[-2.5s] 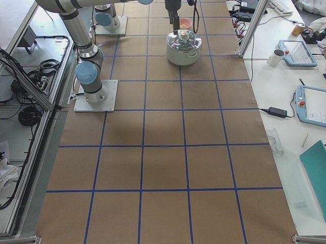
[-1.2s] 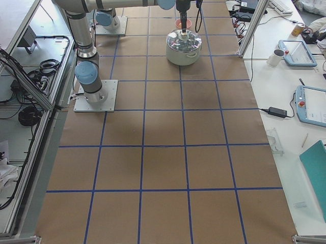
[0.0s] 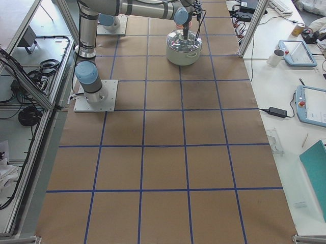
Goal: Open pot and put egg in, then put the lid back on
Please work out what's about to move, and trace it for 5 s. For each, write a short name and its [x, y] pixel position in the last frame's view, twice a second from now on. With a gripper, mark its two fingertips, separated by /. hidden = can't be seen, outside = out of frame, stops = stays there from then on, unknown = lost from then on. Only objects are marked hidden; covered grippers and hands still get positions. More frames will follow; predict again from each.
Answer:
glass pot lid: [184, 40] [185, 40] [186, 41] [188, 46] [190, 57] [187, 61] [187, 61] [187, 61] [187, 61] [186, 60] [186, 50]
robot's left gripper: [184, 19]/[184, 25] [182, 21]/[182, 28] [182, 23]/[182, 29] [181, 25]/[182, 29] [183, 22]/[183, 25] [185, 14]/[186, 17] [183, 26]/[184, 29] [183, 44]/[184, 47] [182, 46]/[184, 49] [176, 29]/[178, 36] [166, 0]/[168, 7]
robot's right gripper: [186, 31]/[186, 39] [186, 34]/[186, 39] [186, 31]/[186, 35] [192, 38]/[192, 43] [193, 49]/[194, 55] [191, 52]/[192, 58] [191, 53]/[192, 59] [190, 53]/[191, 59] [190, 53]/[191, 59] [190, 51]/[191, 57] [189, 43]/[190, 49]

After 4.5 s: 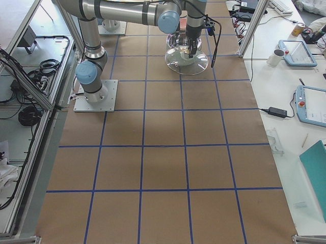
glass pot lid: [186, 60] [186, 50] [186, 41] [186, 40] [185, 38] [185, 38] [184, 38] stops
robot's left gripper: [176, 29]/[178, 36] [166, 0]/[168, 7] outside outside stops
robot's right gripper: [190, 51]/[191, 57] [189, 43]/[190, 49] [189, 33]/[188, 38] [188, 29]/[187, 34] [189, 30]/[188, 35] [188, 31]/[187, 35] [186, 32]/[185, 37] [186, 33]/[185, 37] [186, 33]/[185, 37] [186, 32]/[186, 38] [190, 27]/[190, 35]

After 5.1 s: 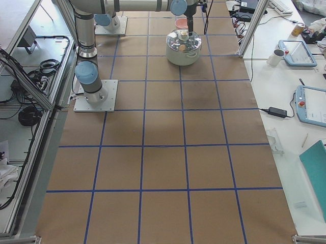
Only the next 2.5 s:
robot's right gripper: [190, 26]/[190, 35] [181, 25]/[183, 35] [178, 29]/[180, 39] [177, 27]/[179, 37] stops

